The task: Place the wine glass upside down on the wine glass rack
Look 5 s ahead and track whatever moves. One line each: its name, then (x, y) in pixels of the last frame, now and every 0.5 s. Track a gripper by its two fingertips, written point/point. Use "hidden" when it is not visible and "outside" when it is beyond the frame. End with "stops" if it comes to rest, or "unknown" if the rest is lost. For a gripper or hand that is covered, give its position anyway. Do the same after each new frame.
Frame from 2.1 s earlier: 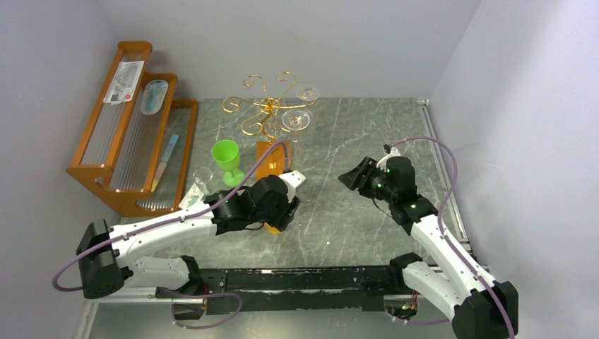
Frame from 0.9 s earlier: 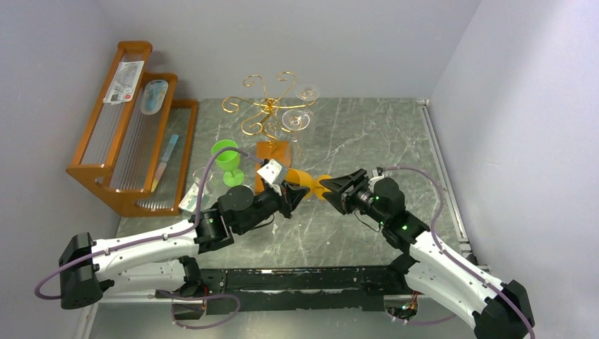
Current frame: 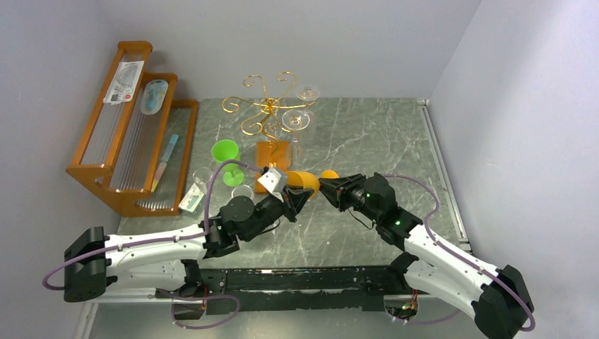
orange wine glass: (307, 182) (305, 183) (306, 186) (317, 183) (326, 182) (323, 189) (320, 197) (317, 198) (309, 179) (285, 164) (277, 148)
robot's left gripper: (313, 188)/(314, 189) (312, 193)/(312, 193) (306, 199)/(314, 206) (288, 195)/(307, 209) (295, 176)/(318, 187) (305, 167)/(324, 174) (309, 172)/(320, 170) (314, 179)/(317, 178) (306, 171)/(306, 171) (280, 155)/(280, 155) (267, 136)/(267, 136)
robot's right gripper: (319, 181)/(319, 185) (315, 181)/(315, 184) (318, 178)/(318, 180) (328, 172)/(329, 173) (335, 164)/(337, 163) (327, 178)/(329, 176) (323, 188)/(323, 186) (318, 189)/(318, 187) (314, 192)/(321, 175) (330, 181)/(342, 164) (340, 171)/(353, 158)

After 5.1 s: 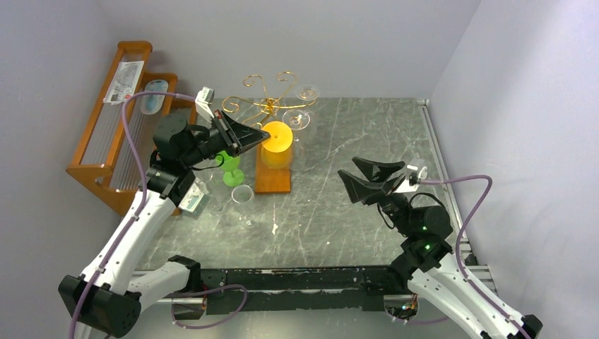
orange wine glass: (276, 146) (269, 140) (263, 135) (250, 131) (244, 135) (250, 143) (264, 151) stops
robot's left gripper: (268, 134)/(268, 134) (262, 127)/(262, 127) (259, 122)/(259, 122) (244, 116)/(244, 116) (240, 122)/(240, 122) (248, 130)/(248, 130) (246, 139)/(253, 133) (220, 153)/(238, 144) (181, 157)/(207, 147) (127, 156)/(154, 138) (116, 163)/(142, 143)
robot's right gripper: (340, 169)/(353, 158) (343, 167)/(356, 157) (342, 167)/(354, 158) (339, 167)/(352, 158) (338, 167)/(351, 158) (338, 166)/(350, 157) (335, 164)/(348, 156) (319, 164)/(331, 158) (259, 211)/(274, 198) (226, 218)/(242, 204) (219, 207)/(232, 198)

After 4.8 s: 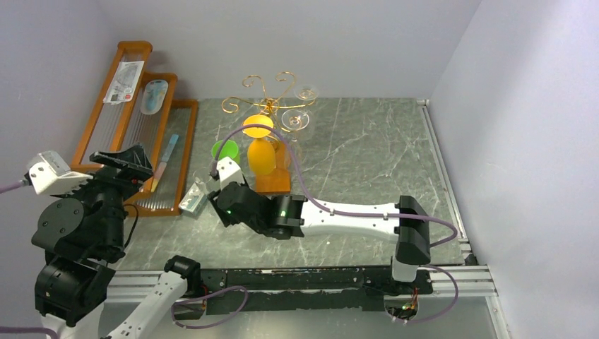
clear wine glass: hidden hidden hidden hidden (253, 183) (239, 171) (224, 167) (218, 163) (213, 159) stops
robot's left gripper: (113, 163)/(139, 143) (120, 163)/(147, 144) (133, 164)/(159, 146) (168, 182)/(188, 164) (196, 188)/(206, 171) (207, 187)/(206, 166) (205, 170)/(195, 150) (205, 151)/(202, 145) (205, 134)/(204, 133) (203, 134)/(204, 134) (223, 152)/(225, 153)
robot's right gripper: (218, 208)/(232, 197) (224, 212)/(234, 205) (232, 211)/(234, 210) (247, 207)/(248, 205) (258, 192)/(259, 190) (242, 185)/(243, 182) (232, 186)/(233, 183) (225, 184)/(226, 181) (221, 179)/(222, 176) (240, 216)/(247, 188) (239, 191)/(249, 165)

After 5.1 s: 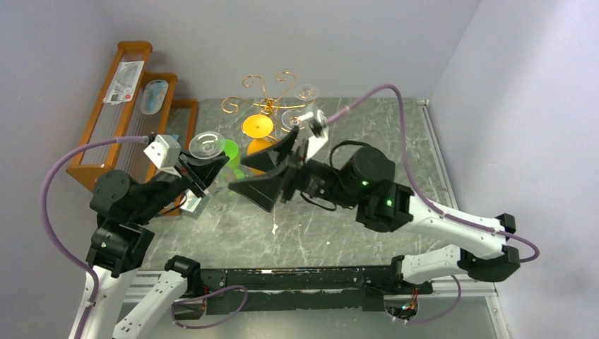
clear wine glass: (212, 161) (218, 171) (217, 172) (220, 172) (228, 169) (232, 166) (233, 165) (234, 162) (235, 157) (237, 152) (232, 146)
robot's left gripper: (225, 154)/(227, 155) (231, 161)/(232, 163) (229, 161)/(230, 163) (232, 161)/(233, 162) (229, 160)/(235, 167) (229, 154)/(236, 162) (234, 152)/(237, 156) (236, 154)/(239, 156) (228, 152)/(230, 153) (235, 144)/(238, 146) (227, 138)/(229, 139)
robot's right gripper: (231, 184)/(242, 161) (217, 152)/(226, 149) (235, 147)/(245, 148) (223, 155)/(226, 155) (232, 153)/(232, 153) (238, 145)/(238, 145) (238, 144)/(238, 144) (236, 140)/(240, 146) (274, 120)/(279, 127) (298, 120)/(304, 125) (302, 120)/(308, 125)

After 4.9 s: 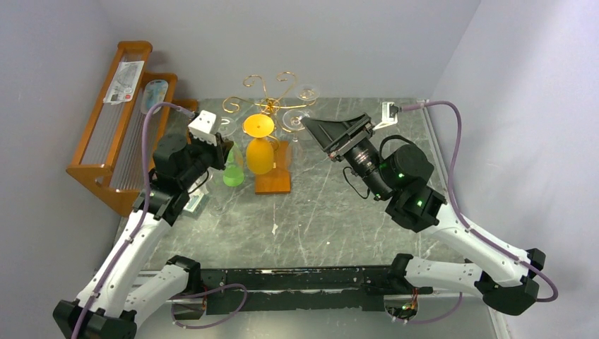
orange wine glass: (260, 147) (260, 147) (260, 148) (262, 148) (261, 148) (258, 149) (252, 150) stops
clear wine glass: (232, 150) (232, 139) (235, 127) (235, 127) (235, 127) (234, 124) (233, 121) stops
robot's left gripper: (229, 141)/(231, 142) (232, 133)/(235, 134) (240, 121)/(242, 122) (238, 127)/(240, 128) (243, 127)/(245, 129) (243, 121)/(245, 123) (242, 119)/(244, 120) (241, 115)/(243, 116) (241, 114)/(243, 114) stops
robot's right gripper: (304, 119)/(310, 124) (301, 121)/(306, 126) (298, 123)/(304, 127) (297, 124)/(302, 129) (297, 123)/(302, 128) (295, 123)/(300, 127) (285, 127)/(292, 131) (274, 125)/(282, 128) (255, 111)/(266, 115) (235, 94)/(251, 96) (233, 98)/(243, 99)

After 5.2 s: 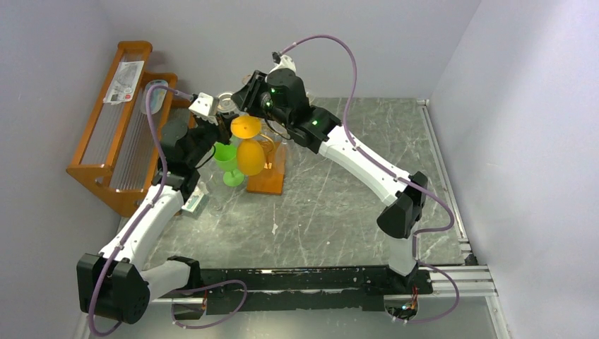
robot's left gripper: (235, 113)/(237, 114) (231, 114)/(239, 118) (213, 123)/(229, 126) (197, 121)/(214, 113) (209, 114)/(218, 106) (219, 108)/(220, 106) (224, 106)/(224, 105) (224, 104)/(224, 104) (228, 96)/(228, 95) (223, 93)/(223, 92) (212, 95)/(212, 94)
robot's right gripper: (233, 96)/(240, 98) (232, 98)/(232, 98) (233, 100)/(233, 100) (231, 100)/(231, 100) (230, 100)/(230, 100) (230, 100)/(230, 100) (229, 94)/(236, 99) (246, 86)/(259, 93) (273, 92)/(284, 95) (276, 103)/(286, 102) (280, 121)/(290, 120)

